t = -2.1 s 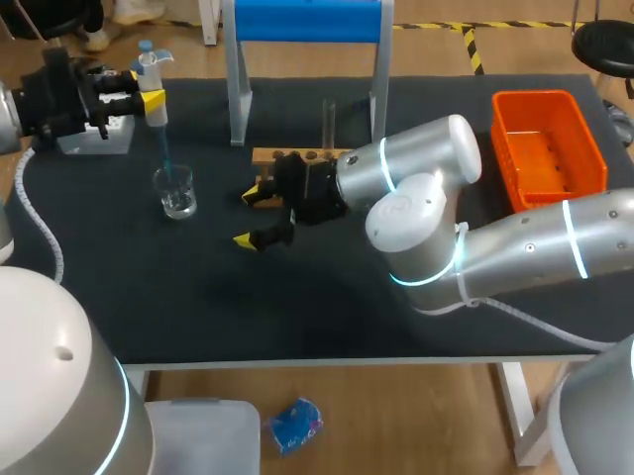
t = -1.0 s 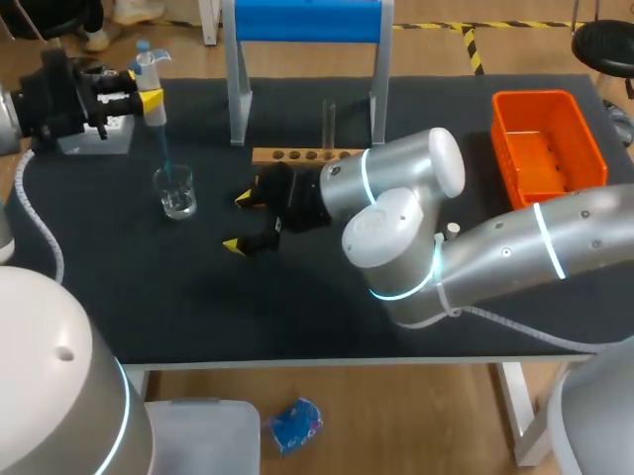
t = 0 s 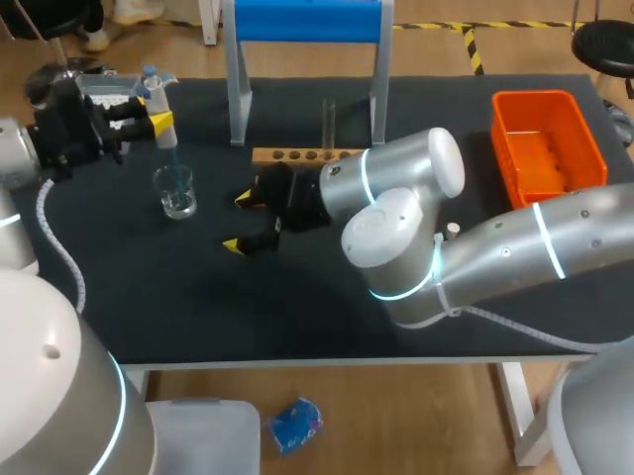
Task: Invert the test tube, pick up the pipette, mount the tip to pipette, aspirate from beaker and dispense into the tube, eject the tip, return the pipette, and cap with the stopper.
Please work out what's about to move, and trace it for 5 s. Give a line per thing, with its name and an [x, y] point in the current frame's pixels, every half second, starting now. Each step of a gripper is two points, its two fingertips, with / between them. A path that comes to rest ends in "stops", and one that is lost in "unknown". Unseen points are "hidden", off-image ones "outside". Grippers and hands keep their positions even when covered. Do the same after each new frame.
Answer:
robot's right gripper: [223, 245]/[233, 208] [223, 245]/[234, 208] [223, 245]/[234, 208] [223, 245]/[234, 208] [223, 246]/[233, 208] [219, 228]/[227, 188] [223, 196]/[227, 154] [228, 147]/[226, 101] [225, 128]/[218, 84] [217, 115]/[211, 73] [186, 85]/[183, 72]

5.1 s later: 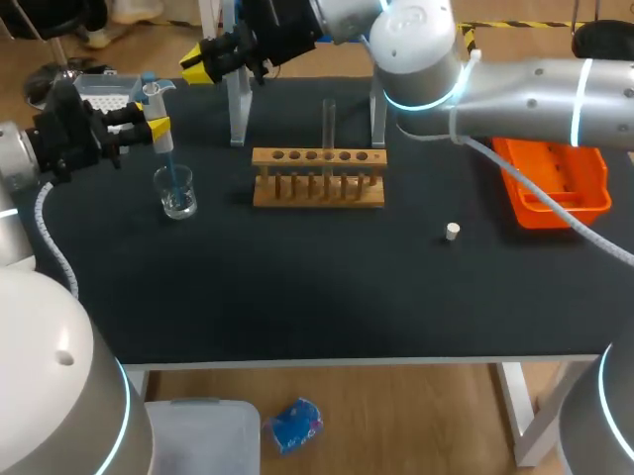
robot's right gripper: [180, 78]/[179, 71] [160, 63]/[160, 63] [154, 66]/[154, 66] [136, 66]/[136, 66] [126, 71]/[126, 71] [128, 71]/[128, 71] [128, 73]/[128, 73] [128, 75]/[128, 75] [133, 81]/[133, 81] [135, 85]/[135, 85] [133, 88]/[133, 88]

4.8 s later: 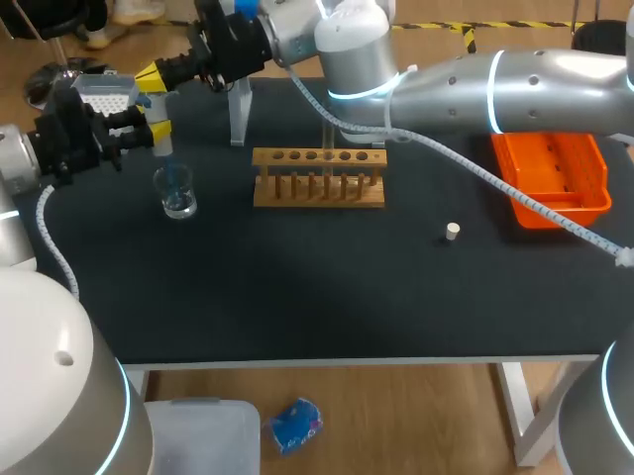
robot's right gripper: [134, 87]/[134, 87] [134, 89]/[134, 89] [129, 80]/[129, 80] [125, 65]/[125, 65] [175, 60]/[166, 34] [253, 78]/[240, 35] [258, 81]/[247, 38] [310, 83]/[305, 45] [355, 105]/[351, 67] [363, 123]/[359, 87] [360, 127]/[354, 92]

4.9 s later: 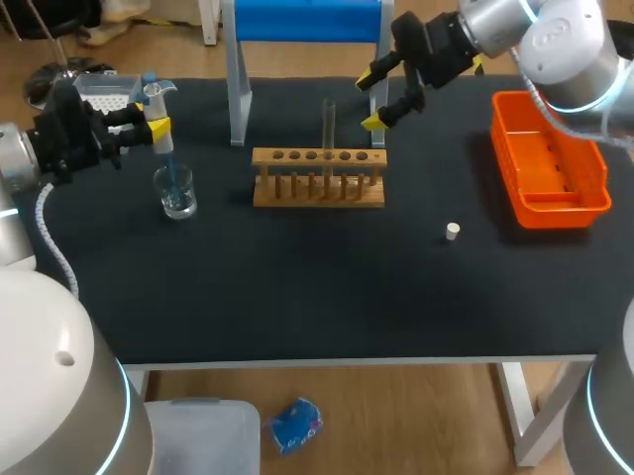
white pipette with blue tip: [160, 130] [160, 130] [160, 128] [160, 127] [160, 118] [158, 103] [157, 88] [160, 47] [220, 3] [291, 0] [325, 0]
robot's left gripper: [162, 110]/[168, 119] [162, 110]/[168, 119] [162, 110]/[168, 119] [163, 107]/[169, 116] [162, 97]/[167, 107] [162, 91]/[167, 100] [160, 82]/[166, 91] [162, 25]/[169, 35] outside outside outside

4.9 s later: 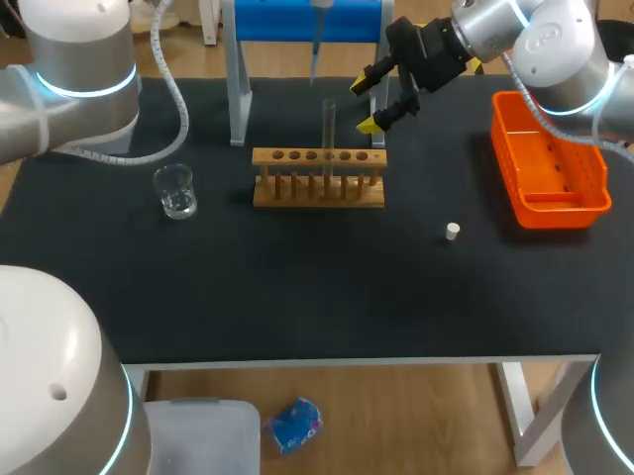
white pipette with blue tip: [325, 0] [325, 0] [332, 0] [344, 0] [338, 0] [336, 1] [334, 3] [338, 6] [341, 5] [341, 3] [335, 3]

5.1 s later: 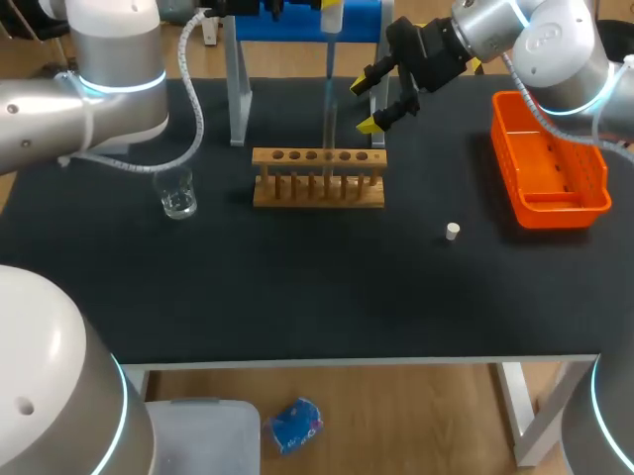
white pipette with blue tip: [334, 3] [335, 10] [335, 15] [335, 20] [336, 26] [334, 30] stops
robot's left gripper: outside outside outside/[346, 3] outside/[346, 8] [345, 6]/[347, 14] [343, 10]/[345, 18] stops
robot's right gripper: [356, 130]/[350, 96] [356, 130]/[350, 96] [356, 130]/[350, 96] [356, 130]/[350, 96] [356, 130]/[350, 96] [356, 130]/[350, 96] [356, 130]/[350, 96] [356, 130]/[350, 96] [356, 130]/[350, 96] [357, 127]/[350, 93] [381, 93]/[374, 54]

